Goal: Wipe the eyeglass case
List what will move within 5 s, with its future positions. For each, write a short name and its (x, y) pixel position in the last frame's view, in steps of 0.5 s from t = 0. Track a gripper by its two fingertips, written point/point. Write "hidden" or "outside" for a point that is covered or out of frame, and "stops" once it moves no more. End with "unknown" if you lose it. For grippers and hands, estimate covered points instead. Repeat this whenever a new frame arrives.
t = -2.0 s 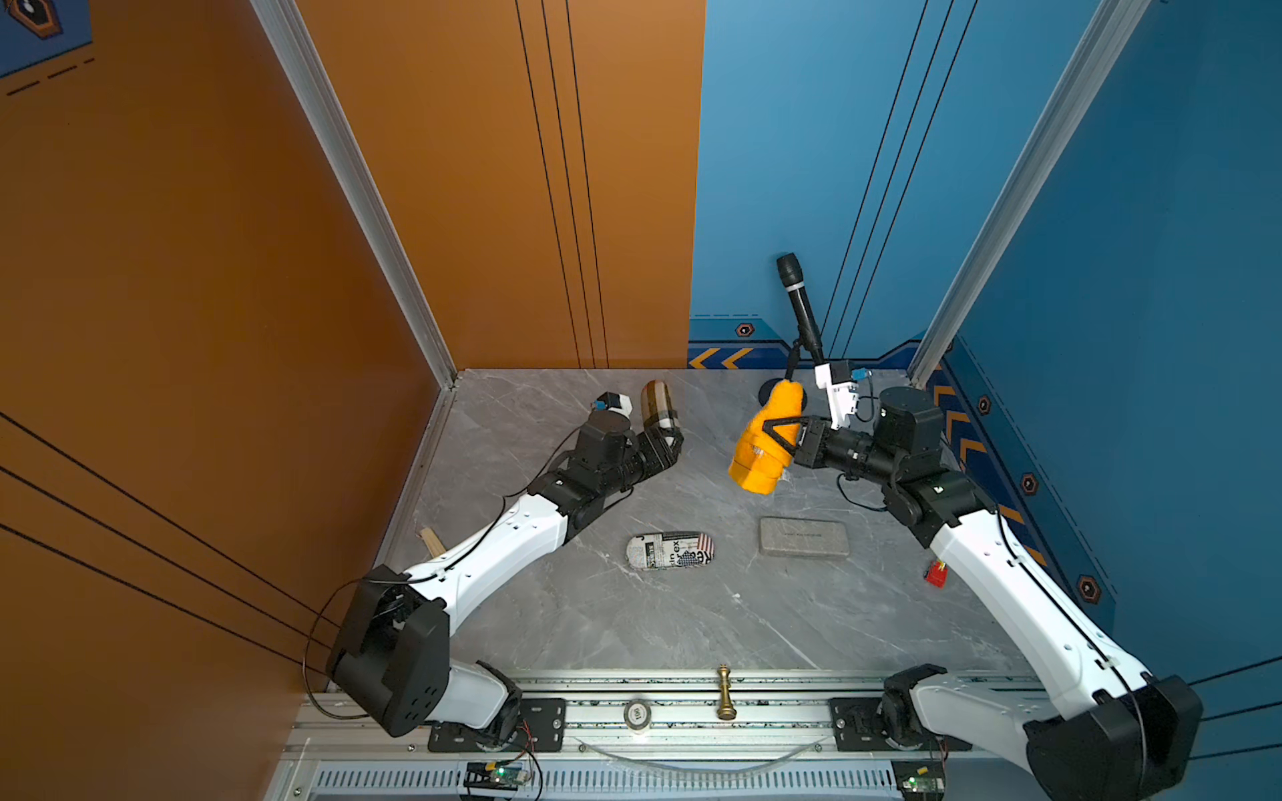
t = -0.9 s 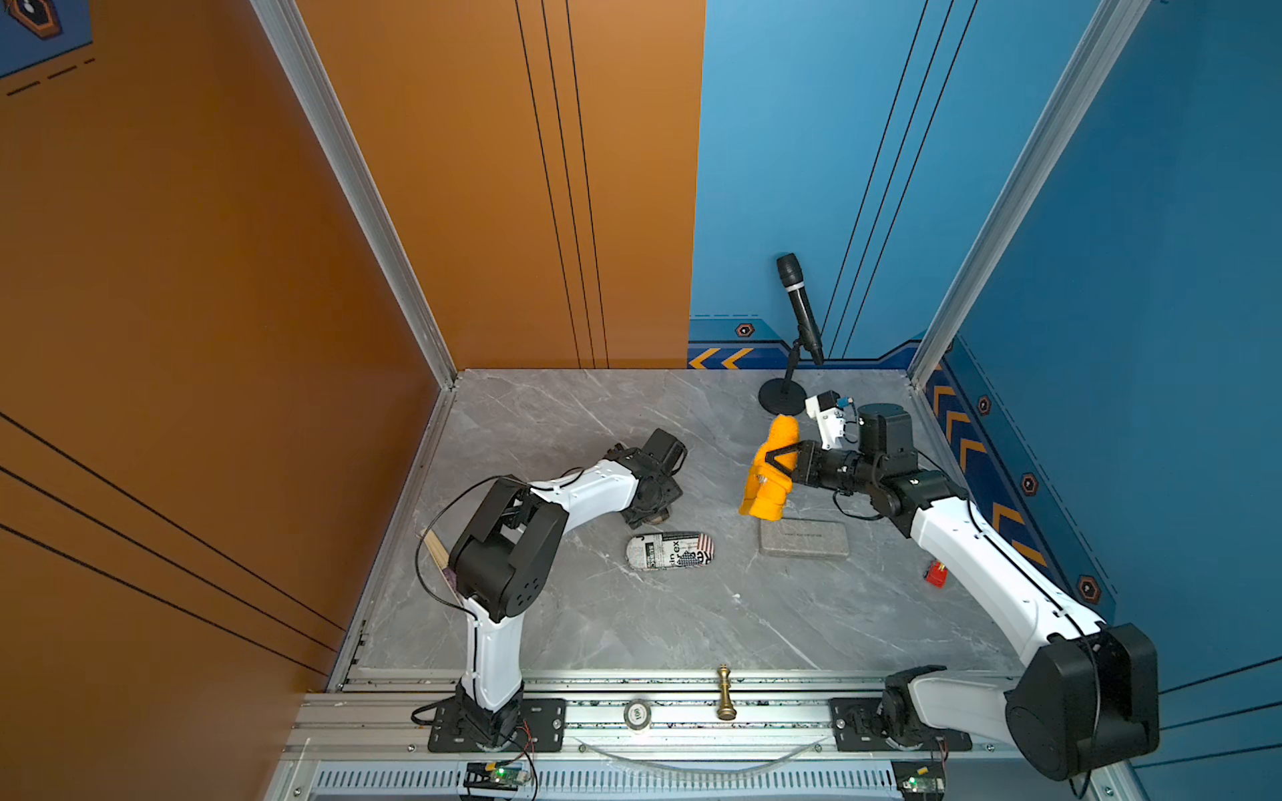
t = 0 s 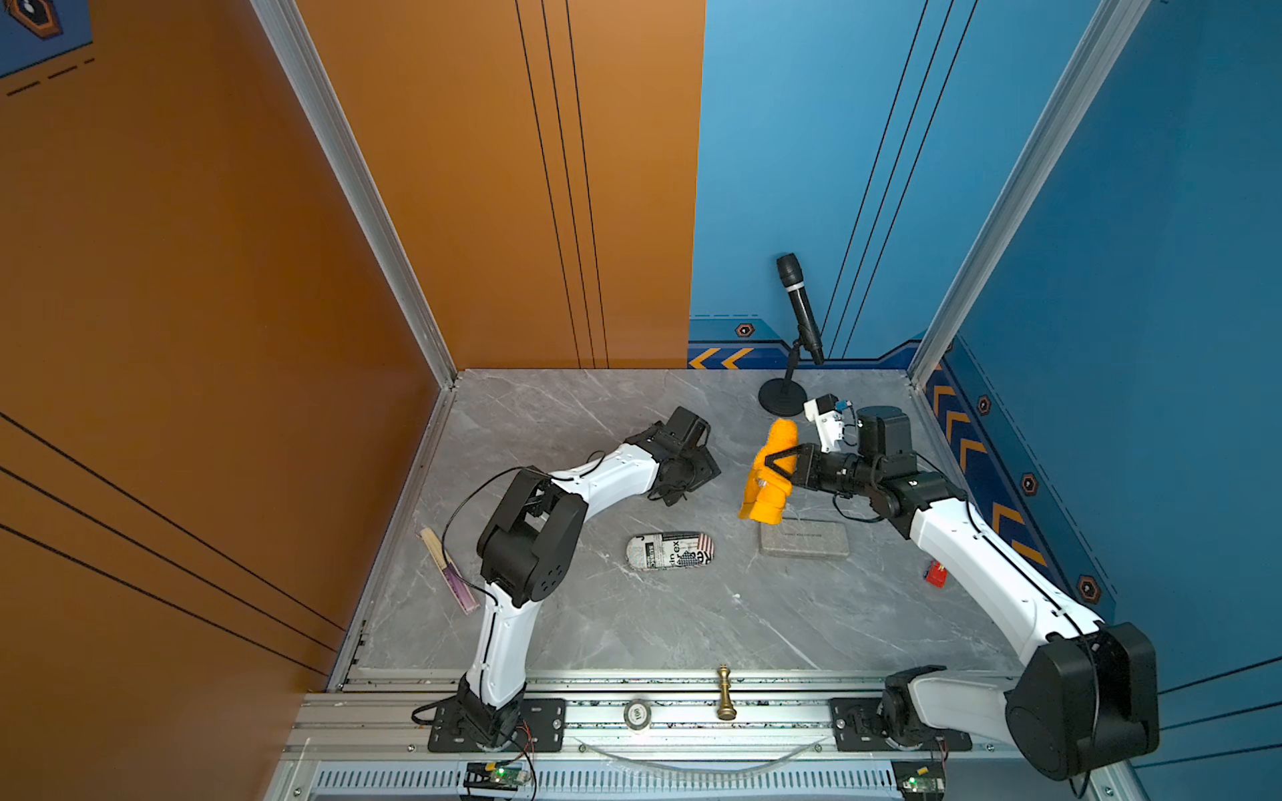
plaid eyeglass case: hidden (661, 483) (663, 481) (665, 479) (663, 479) (665, 478) (666, 477) (696, 472) (699, 504) stops
yellow-orange cloth: (769, 473) (773, 466) (770, 464) (761, 467) (761, 469) (759, 468) (761, 467) (755, 466) (733, 489) (732, 496) (739, 481)
robot's left gripper: (683, 491)/(714, 470) (682, 476)/(714, 467) (651, 470)/(678, 490) (641, 475)/(664, 497) (642, 484)/(662, 508) (640, 477)/(661, 500) (638, 477)/(655, 496) (679, 463)/(696, 489) (683, 497)/(701, 526) stops
robot's right gripper: (769, 460)/(770, 461) (776, 458)/(778, 458) (760, 452)/(762, 453) (757, 456)/(759, 456) (756, 457)/(758, 457) (755, 457)/(757, 458) (755, 458)/(757, 458) (747, 452)/(750, 452) (714, 482)/(716, 482) (696, 497)/(698, 496) (717, 473)/(719, 474)

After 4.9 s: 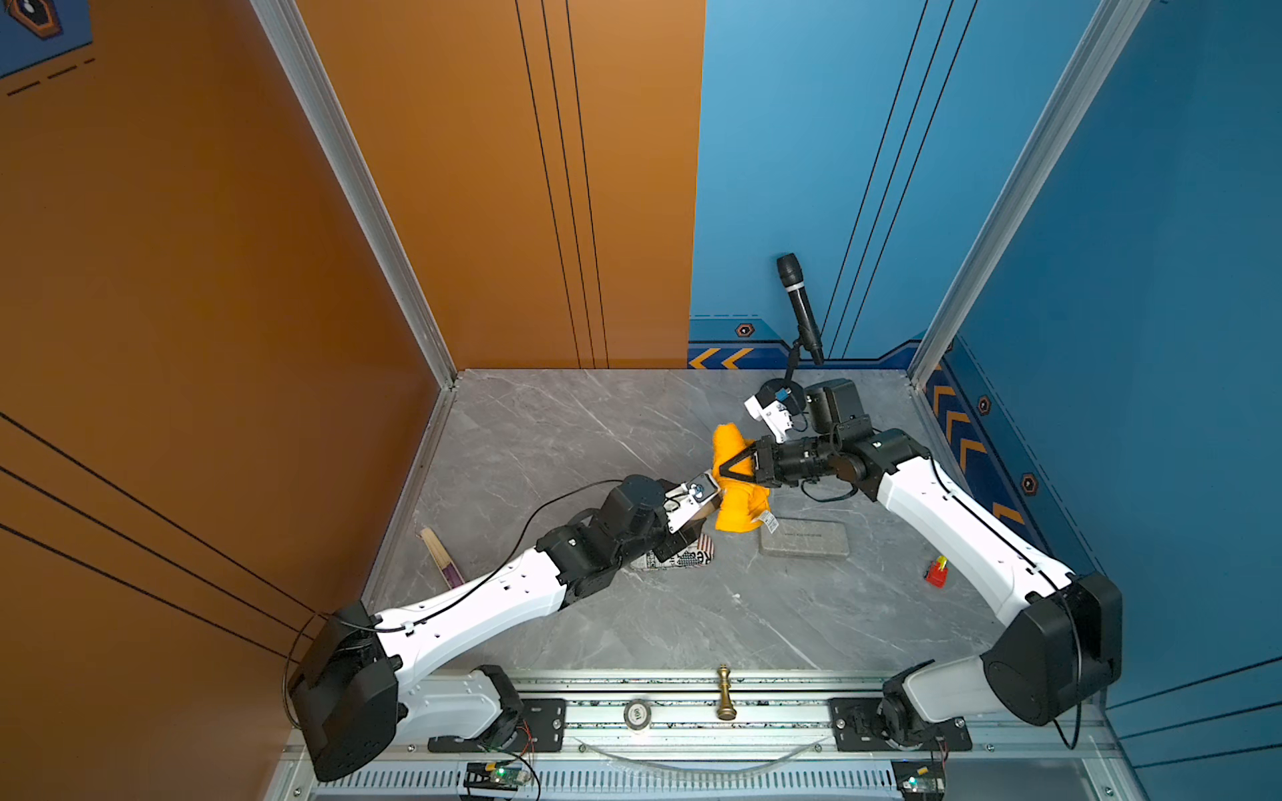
plaid eyeglass case: (695, 511) (693, 499) (692, 487) (691, 485) (715, 498) (708, 523) (683, 511) (676, 505) (677, 479) (690, 502) (685, 499)
yellow-orange cloth: (739, 481) (739, 486) (739, 492) (728, 503) (770, 457) (744, 445) (703, 471) (702, 479) (746, 491) (740, 476) (733, 473)
robot's left gripper: (683, 489)/(703, 519) (672, 484)/(694, 512) (685, 478)/(706, 498) (687, 487)/(707, 502) (690, 504)/(708, 526) (684, 508)/(693, 543) (681, 495)/(685, 527) (671, 490)/(677, 523) (648, 476)/(666, 508) (665, 503)/(684, 536) (656, 499)/(677, 529)
robot's right gripper: (722, 471)/(723, 472) (730, 472)/(732, 472) (711, 499)/(713, 498) (712, 496)/(713, 495) (767, 445)/(769, 445) (732, 437)/(734, 436) (715, 473)/(717, 472) (700, 473)/(702, 472) (749, 478)/(751, 478) (733, 460)/(734, 460) (730, 466)/(731, 466)

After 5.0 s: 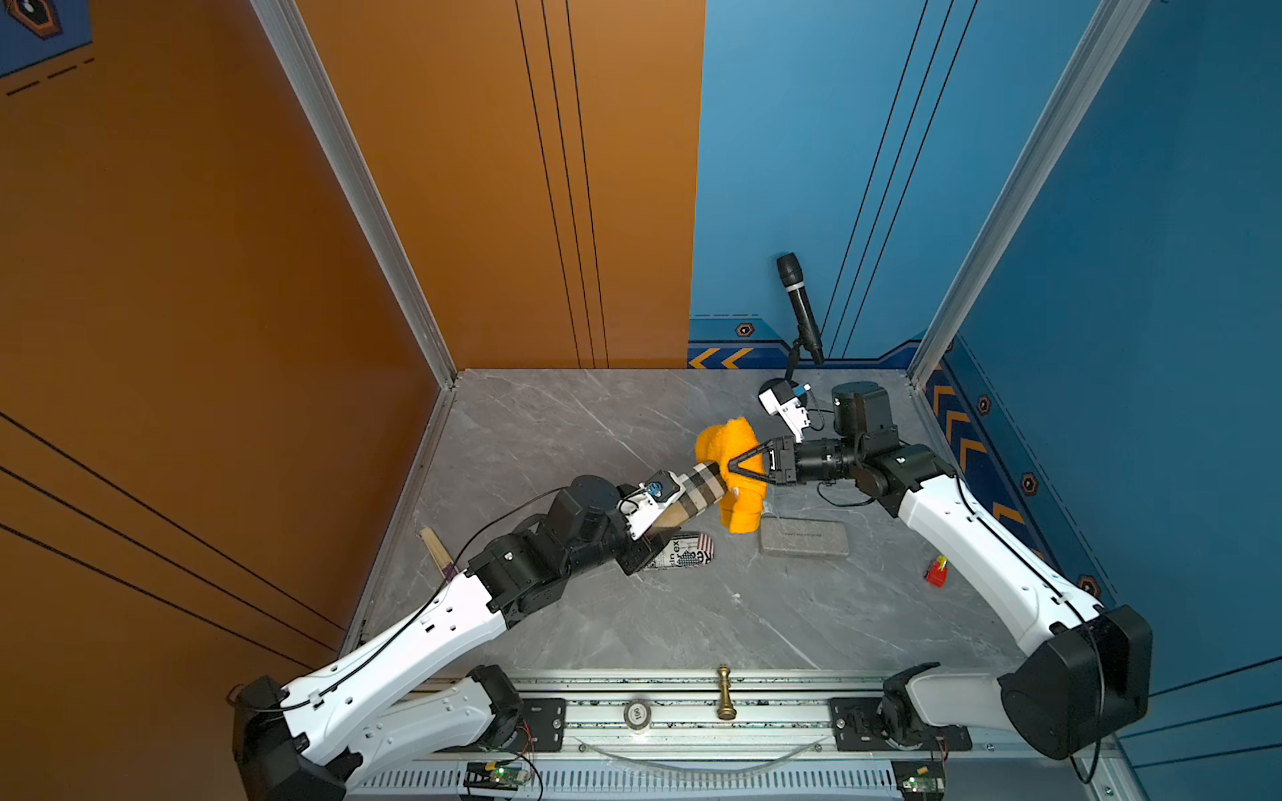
plaid eyeglass case: (685, 499) (677, 497) (655, 437) (677, 457) (683, 467) (691, 469) (685, 485) (677, 493) (672, 493) (668, 487) (659, 485)
yellow-orange cloth: (733, 473) (721, 465) (697, 493) (711, 433) (723, 429) (785, 429) (801, 469) (795, 479) (794, 484) (799, 486) (802, 491)
robot's left gripper: (656, 499)/(677, 529) (645, 494)/(668, 521) (636, 450)/(656, 464) (662, 473)/(675, 487) (670, 488)/(682, 499) (667, 476)/(682, 496) (661, 478)/(669, 503) (656, 483)/(660, 507) (651, 475)/(657, 515) (652, 459)/(661, 500) (651, 449)/(663, 492)
robot's right gripper: (730, 466)/(731, 466) (718, 466)/(719, 466) (698, 483)/(699, 483) (711, 425)/(712, 425) (724, 418)/(725, 418) (784, 417)/(786, 417) (793, 457)/(796, 457) (785, 468)/(787, 468) (783, 475)/(786, 475) (792, 472)/(794, 471) (798, 481)/(801, 481)

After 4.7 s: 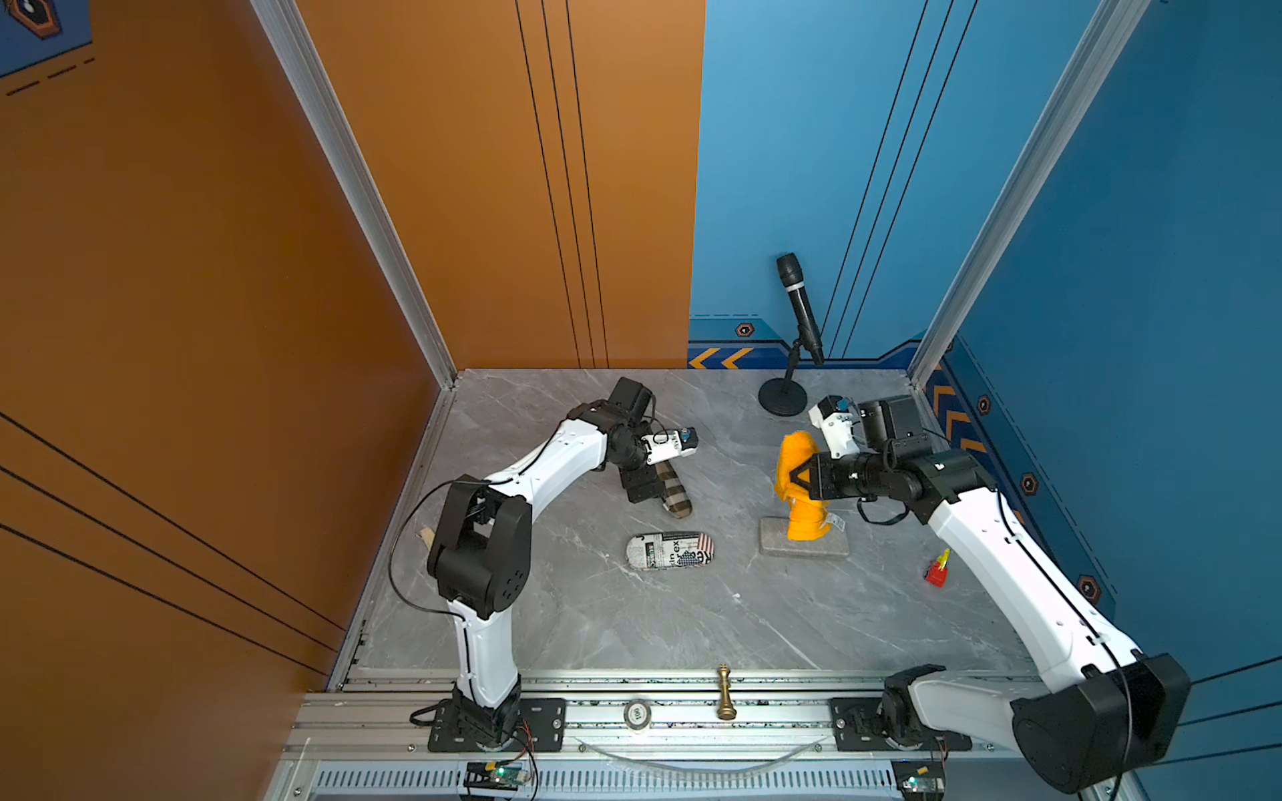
yellow-orange cloth: (801, 487) (803, 493) (802, 498) (814, 495) (845, 486) (870, 482) (870, 489) (872, 495) (850, 514) (801, 557) (788, 553)
grey rectangular eyeglass case: (803, 537) (803, 537) (803, 537) (803, 537) (803, 537) (803, 537) (803, 537) (801, 537) (793, 540) (781, 549) (775, 546)
robot's left gripper: (651, 451)/(662, 495) (643, 454)/(662, 494) (620, 460)/(658, 479) (657, 474)/(699, 483) (746, 488)/(770, 524) (766, 506)/(776, 550) (767, 510)/(776, 554) (769, 518)/(776, 550) (749, 532)/(759, 565) (744, 543)/(759, 577) (741, 538)/(759, 570)
robot's right gripper: (795, 476)/(797, 475) (797, 485)/(800, 485) (795, 487)/(798, 486) (801, 487)/(803, 487) (864, 471)/(867, 472) (865, 470)/(868, 471) (862, 473)/(864, 474) (872, 482)/(875, 483) (841, 493)/(844, 494) (778, 545)/(780, 546) (766, 542)/(768, 543)

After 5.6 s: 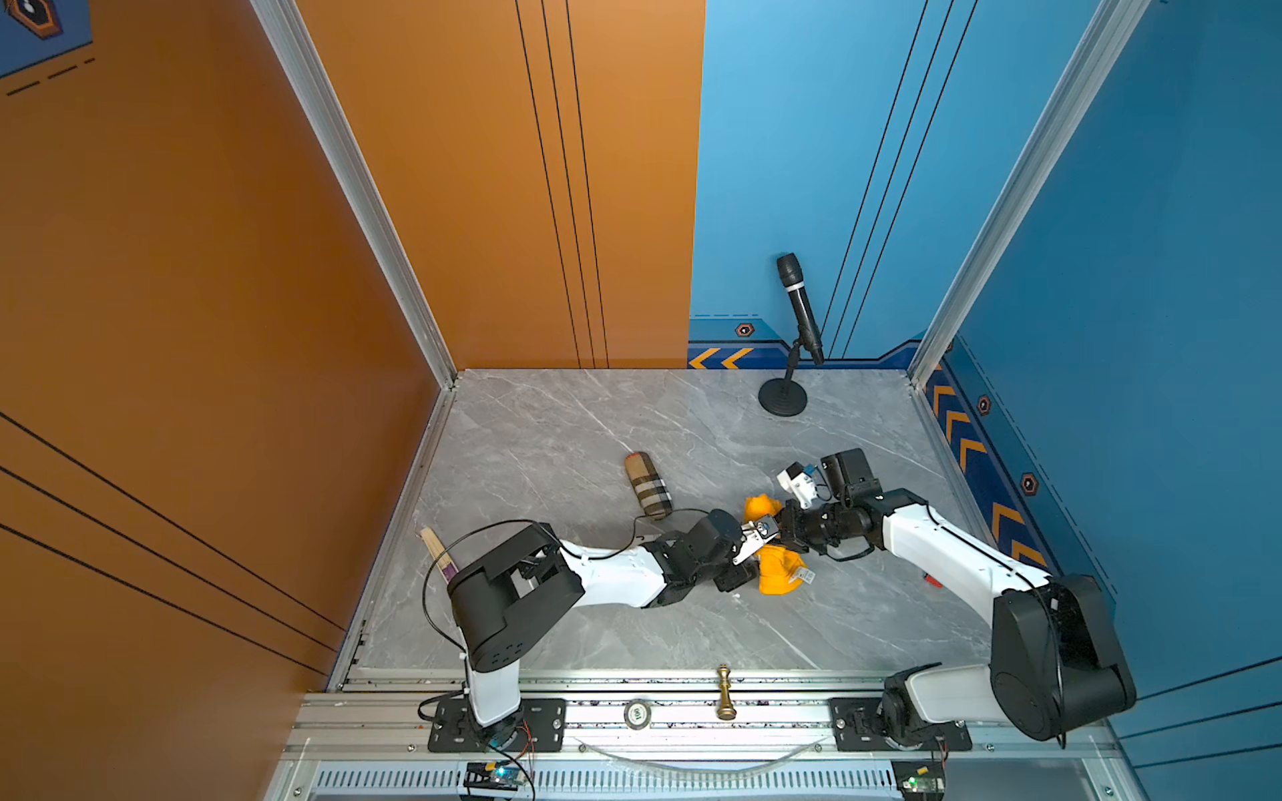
yellow-orange cloth: (773, 549) (773, 543) (815, 531) (811, 525) (826, 516) (780, 510) (847, 503) (846, 430) (793, 476) (781, 493) (791, 495)
grey rectangular eyeglass case: (767, 543) (764, 541) (771, 535) (773, 521) (780, 511) (763, 510) (791, 505) (795, 525) (768, 526) (759, 527) (755, 535)
robot's left gripper: (742, 530)/(760, 562) (745, 525)/(764, 558) (743, 524)/(761, 558) (742, 503)/(766, 528) (744, 509)/(768, 522) (735, 508)/(759, 517) (745, 505)/(766, 515) (767, 512)/(785, 552) (753, 508)/(754, 541) (750, 520)/(744, 550) (739, 522)/(736, 555)
robot's right gripper: (756, 538)/(758, 538) (789, 520)/(791, 521) (802, 521)/(804, 522) (808, 518)/(810, 518) (823, 503)/(825, 504) (766, 498)/(768, 498) (848, 490)/(850, 491) (840, 414)/(842, 415) (754, 482)/(757, 482) (778, 492)/(780, 492) (788, 493)/(791, 493)

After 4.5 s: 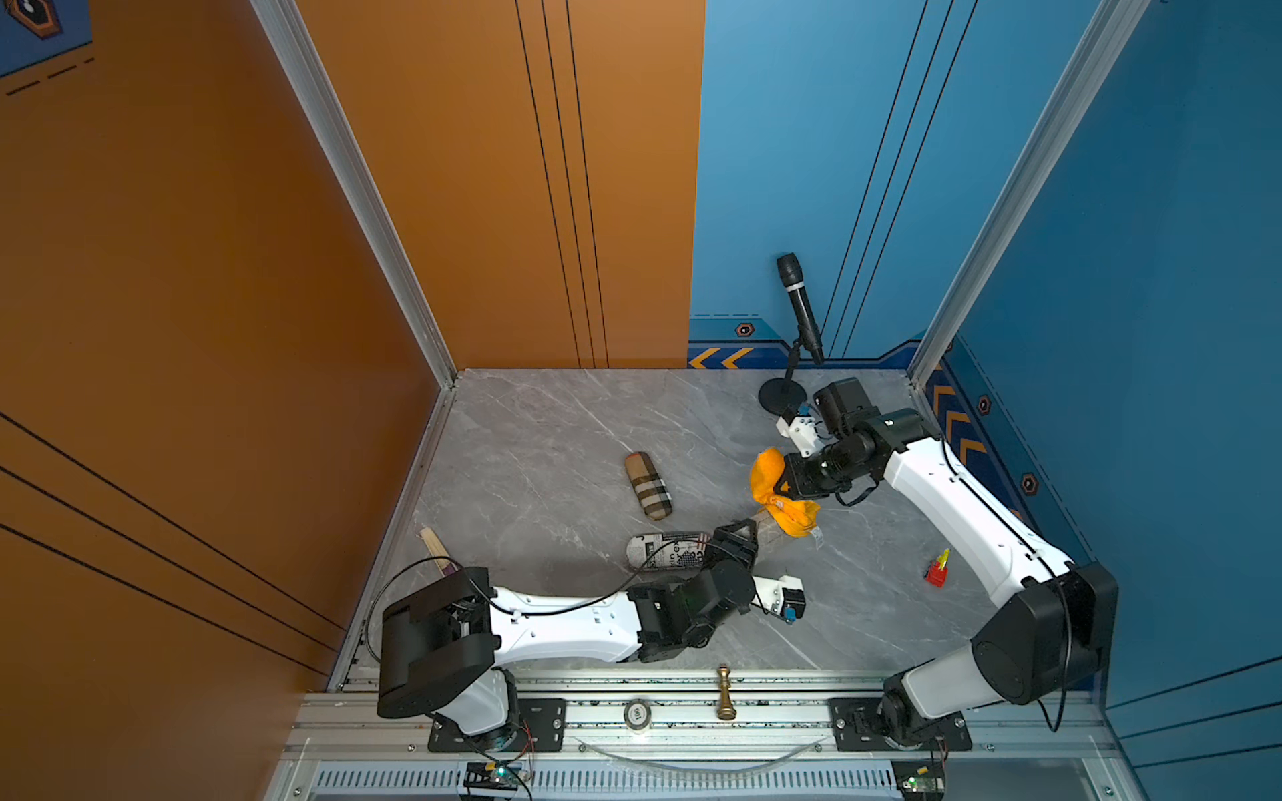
yellow-orange cloth: (781, 493) (791, 495) (793, 495) (780, 483) (779, 489) (773, 494) (765, 499) (762, 473) (819, 457) (845, 470) (850, 478)
grey rectangular eyeglass case: (759, 527) (755, 535) (743, 525) (736, 519) (730, 503) (718, 489) (703, 477) (744, 546) (748, 549) (777, 562) (789, 573)
robot's left gripper: (750, 520)/(744, 550) (739, 522)/(736, 555) (702, 503)/(718, 543) (701, 514)/(717, 555) (689, 492)/(709, 531) (701, 517)/(721, 557) (665, 480)/(694, 512) (702, 528)/(723, 567) (709, 530)/(730, 565) (754, 545)/(772, 579) (753, 560)/(774, 604)
robot's right gripper: (778, 492)/(780, 492) (788, 493)/(791, 493) (808, 489)/(811, 489) (780, 476)/(782, 477) (779, 482)/(780, 483) (767, 474)/(768, 476) (768, 487)/(769, 489) (765, 466)/(766, 467) (823, 444)/(824, 445) (847, 461)/(849, 462) (848, 469)/(851, 470)

